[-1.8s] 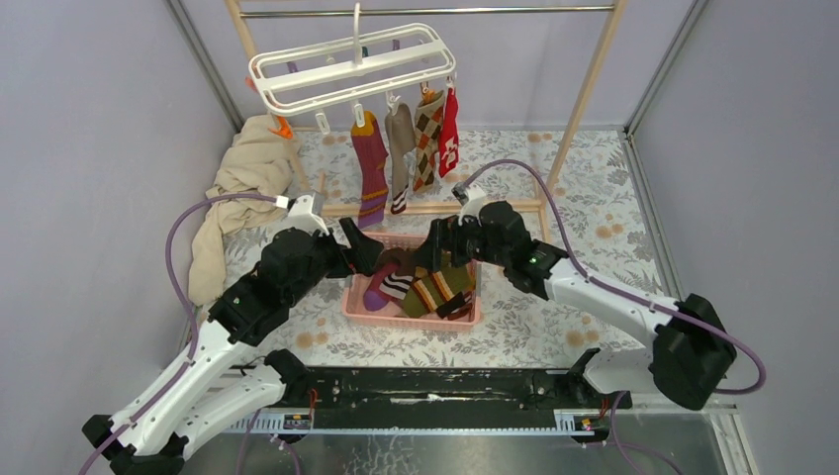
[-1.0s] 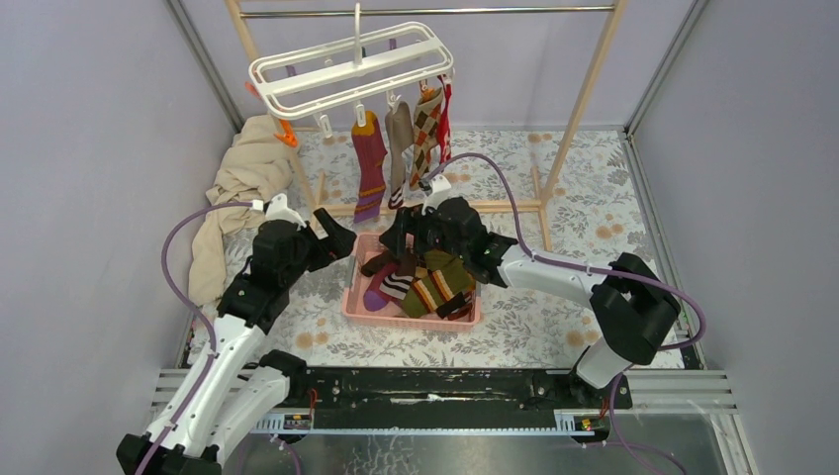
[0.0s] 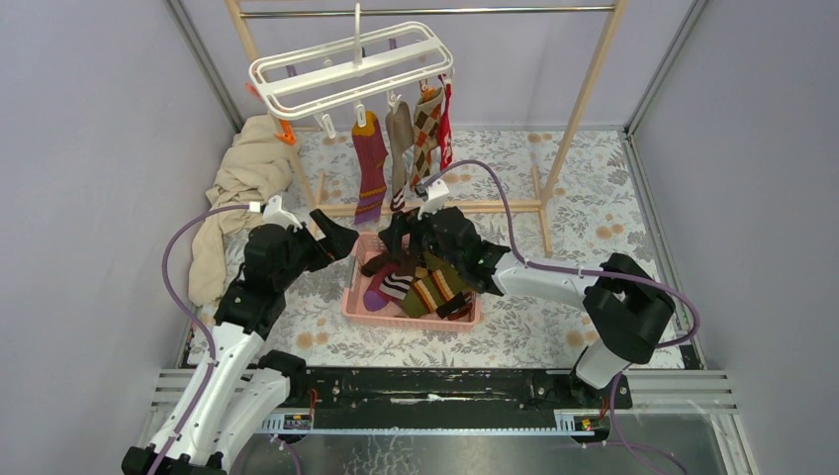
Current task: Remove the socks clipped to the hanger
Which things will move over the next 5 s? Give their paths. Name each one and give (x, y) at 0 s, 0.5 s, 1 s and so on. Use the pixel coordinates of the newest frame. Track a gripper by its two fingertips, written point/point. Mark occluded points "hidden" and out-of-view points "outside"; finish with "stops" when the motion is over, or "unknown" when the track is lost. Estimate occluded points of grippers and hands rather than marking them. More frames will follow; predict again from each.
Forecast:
maroon and purple sock: (370, 167) (373, 169) (371, 166) (375, 160) (377, 164) (387, 172) (404, 175) (420, 176) stops
robot's left gripper: (331, 243)/(358, 233) (330, 243)/(357, 232) (326, 240)/(353, 228) (324, 236)/(351, 224) (327, 237)/(354, 226) (334, 236)/(359, 227) (334, 218)/(358, 210) (386, 209)/(415, 205) (382, 167)/(417, 156) (379, 142)/(414, 128) (364, 127)/(392, 112)
robot's right gripper: (380, 233)/(407, 222) (372, 240)/(401, 228) (349, 209)/(384, 201) (349, 210)/(384, 205) (388, 202)/(391, 202) (404, 184)/(405, 184) (438, 194)/(439, 194) (457, 198)/(458, 198) (463, 202)/(464, 202) (464, 206)/(465, 205) (463, 211)/(463, 211)

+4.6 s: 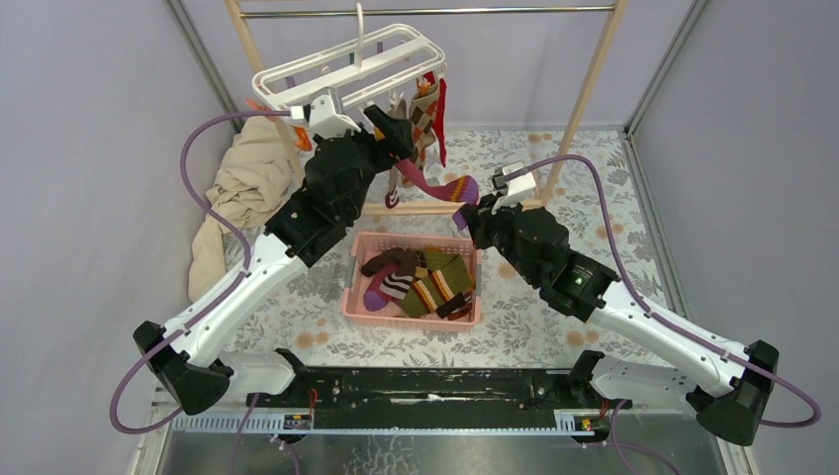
robot's left gripper: (373, 134)/(405, 120) (365, 125)/(390, 112) (361, 120)/(382, 108) (362, 117)/(377, 108) (362, 117)/(373, 110) (362, 114)/(367, 111) (353, 116)/(373, 102) (359, 115)/(376, 104) (357, 111)/(370, 102) (359, 107)/(366, 102) (351, 107)/(366, 97)
robot's right gripper: (464, 208)/(464, 208) (462, 212)/(463, 212) (462, 212)/(462, 212) (460, 216)/(461, 216) (459, 220)/(459, 220) (455, 223)/(456, 223) (454, 225)/(455, 225) (453, 227)/(453, 227) (453, 230)/(453, 230) (453, 237)/(454, 236) (458, 244)/(459, 243)

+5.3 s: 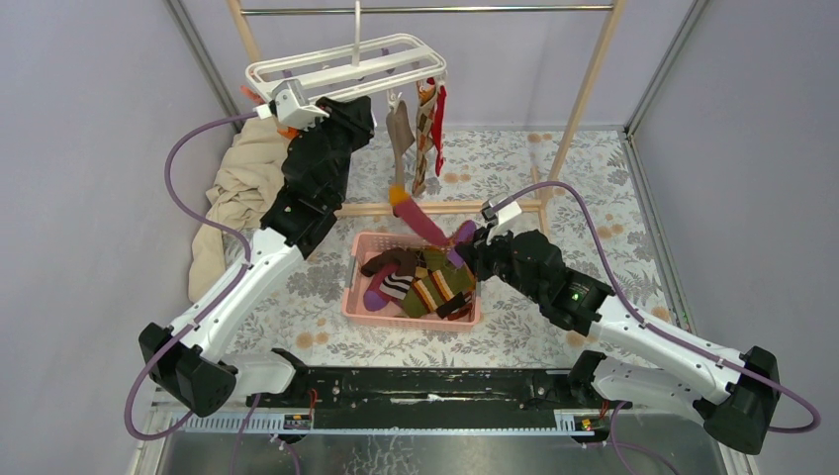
maroon and purple sock: (430, 228) (451, 254) (443, 271) (444, 278) stops
tan sock with striped cuff: (399, 152) (400, 155) (399, 161) (397, 158) (401, 157) (400, 157) (400, 155) (399, 158) (397, 167) (403, 175) (408, 178)
red sock: (438, 130) (443, 130) (453, 142) (443, 135) stops
robot's left gripper: (358, 100)/(362, 97) (355, 112)/(376, 98) (357, 156)/(380, 143) (364, 174)/(387, 163) (370, 178)/(395, 168) (385, 174)/(412, 166) (397, 170)/(410, 167) (399, 165)/(399, 165) (404, 169)/(405, 169) (408, 173)/(409, 173) (413, 187)/(414, 187)
robot's right gripper: (458, 247)/(458, 246) (451, 253)/(451, 253) (428, 281)/(429, 280) (422, 303)/(434, 294) (419, 286)/(442, 267) (442, 268)/(465, 257) (446, 273)/(466, 264) (442, 273)/(462, 264) (425, 260)/(449, 247) (410, 225)/(433, 209) (401, 224)/(419, 208)

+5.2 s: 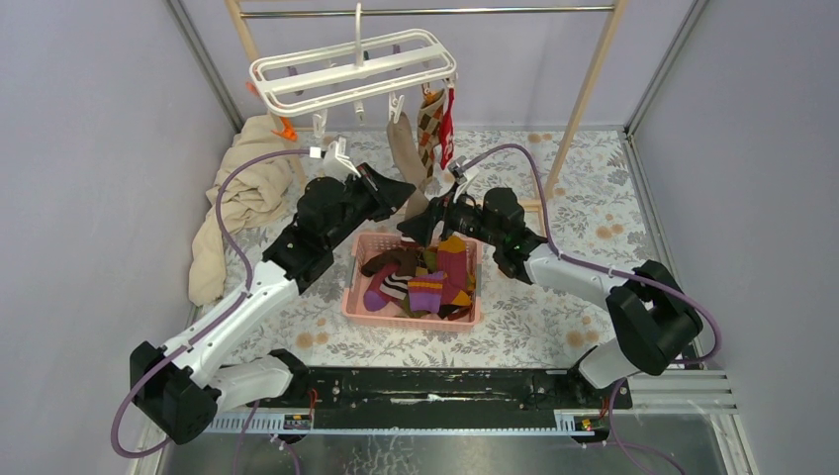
tan sock with striped cuff: (410, 177) (414, 177) (420, 179) (425, 179) (433, 173) (435, 174) (437, 176) (438, 177) (436, 179) stops
argyle sock: (430, 139) (430, 143) (431, 143) (431, 143) (430, 144) (429, 151) (429, 152) (431, 145) (427, 156) (428, 151) (429, 149)
robot's left gripper: (414, 186)/(415, 186) (409, 188)/(420, 184) (393, 164)/(423, 156) (389, 131)/(426, 126) (374, 114)/(409, 110) (389, 102)/(417, 101) (390, 100)/(412, 98) (390, 100)/(410, 97) (387, 97)/(403, 95) (388, 93)/(392, 92) (389, 93)/(390, 93)
robot's right gripper: (399, 224)/(418, 208) (408, 215)/(408, 215) (414, 216)/(414, 216) (414, 212)/(414, 212) (426, 203)/(426, 203) (428, 205)/(428, 205) (429, 210)/(429, 210) (429, 211)/(429, 211) (429, 214)/(429, 214) (429, 216)/(429, 216) (429, 227)/(429, 227)

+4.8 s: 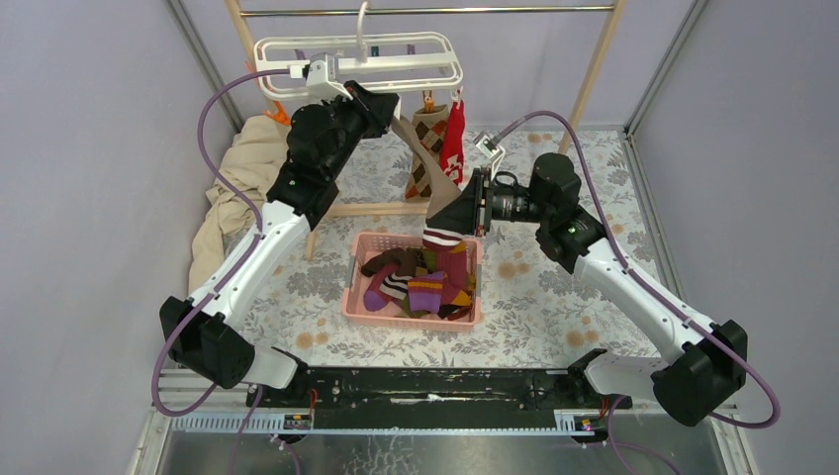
tan sock with striped cuff: (434, 184) (437, 188) (437, 186) (439, 196) (452, 245) (431, 276) (437, 292) stops
argyle sock: (427, 151) (431, 146) (424, 151) (429, 145) (425, 146) (431, 142) (430, 144) (435, 131) (427, 144) (436, 139) (433, 137)
red sock: (452, 143) (456, 137) (454, 143) (455, 139) (451, 143) (455, 137) (451, 139) (453, 122) (447, 136) (462, 131) (451, 134)
robot's left gripper: (389, 93)/(391, 92) (380, 94)/(394, 91) (379, 98)/(397, 93) (391, 96)/(397, 94) (384, 99)/(399, 94) (378, 131)/(398, 126) (375, 161)/(395, 157) (373, 172)/(393, 169) (386, 180)/(407, 178) (401, 173)/(424, 174) (411, 159)/(436, 163)
robot's right gripper: (429, 221)/(429, 221) (431, 231)/(431, 231) (431, 230)/(431, 230) (430, 230)/(430, 230) (428, 235)/(428, 235) (411, 285)/(411, 285) (415, 303)/(429, 295) (425, 274)/(445, 260) (427, 294)/(448, 281) (430, 272)/(453, 252) (445, 293)/(469, 275)

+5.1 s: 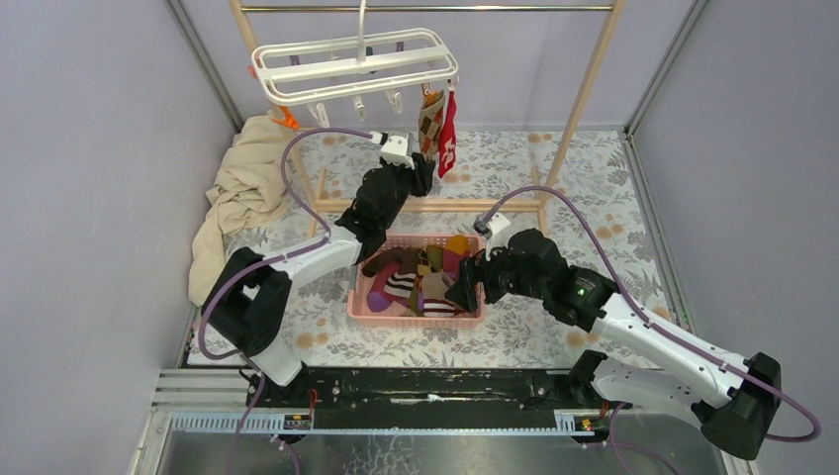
argyle sock: (431, 136) (438, 137) (433, 141) (434, 139) (439, 137) (434, 143) (434, 156) (437, 169) stops
red sock: (447, 135) (454, 131) (449, 133) (460, 130) (461, 124) (454, 128) (450, 129) (459, 137) (453, 134) (459, 142) (455, 142)
robot's left gripper: (419, 157)/(430, 159) (428, 148)/(429, 149) (410, 147)/(440, 151) (420, 141)/(437, 143) (433, 135)/(433, 135) (432, 137)/(432, 137) (434, 156)/(434, 156) (438, 173)/(438, 173) (444, 177)/(444, 177) stops
robot's right gripper: (447, 294)/(471, 276) (449, 297)/(472, 280) (449, 299)/(473, 283) (450, 300)/(474, 283) (453, 301)/(477, 284) (454, 282)/(477, 270) (449, 235)/(468, 227) (445, 219)/(455, 212) (445, 216)/(451, 210) (447, 211)/(448, 210) (451, 208)/(451, 208)

